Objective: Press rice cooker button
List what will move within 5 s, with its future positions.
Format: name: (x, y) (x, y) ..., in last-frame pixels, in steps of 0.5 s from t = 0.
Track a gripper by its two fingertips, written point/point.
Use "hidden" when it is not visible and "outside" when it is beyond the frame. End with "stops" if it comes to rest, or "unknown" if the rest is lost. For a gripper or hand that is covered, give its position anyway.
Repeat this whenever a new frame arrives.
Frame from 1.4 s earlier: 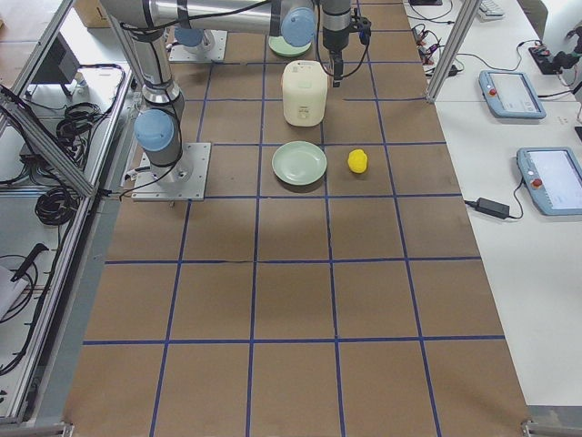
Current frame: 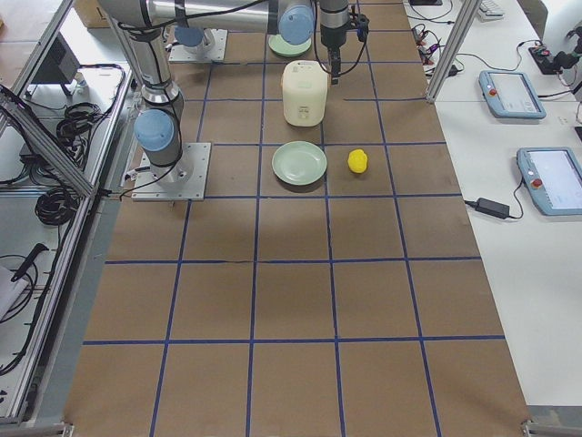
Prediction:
black robot gripper: (333, 84)/(336, 84) (323, 80)/(327, 80) (313, 77)/(317, 77) (308, 76)/(312, 76) (307, 78)/(311, 78) (307, 80)/(310, 80) (304, 83)/(308, 83) stops

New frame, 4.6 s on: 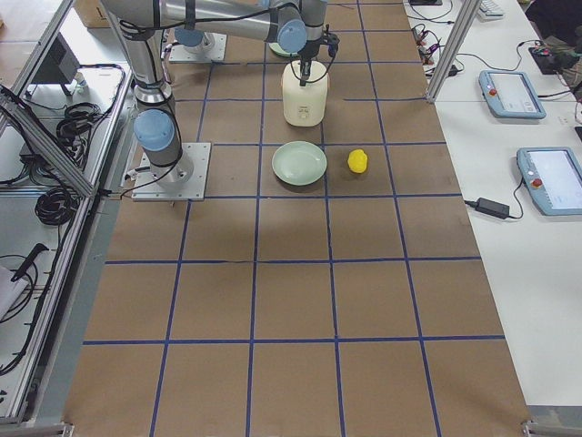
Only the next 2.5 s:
cream rice cooker lid: (305, 76) (305, 76) (305, 73) (305, 63) (305, 54) (305, 46)
black robot gripper: (301, 86)/(305, 86) (300, 86)/(304, 86) (303, 83)/(307, 83) (313, 73)/(316, 73) (320, 74)/(324, 74) (326, 81)/(330, 81)

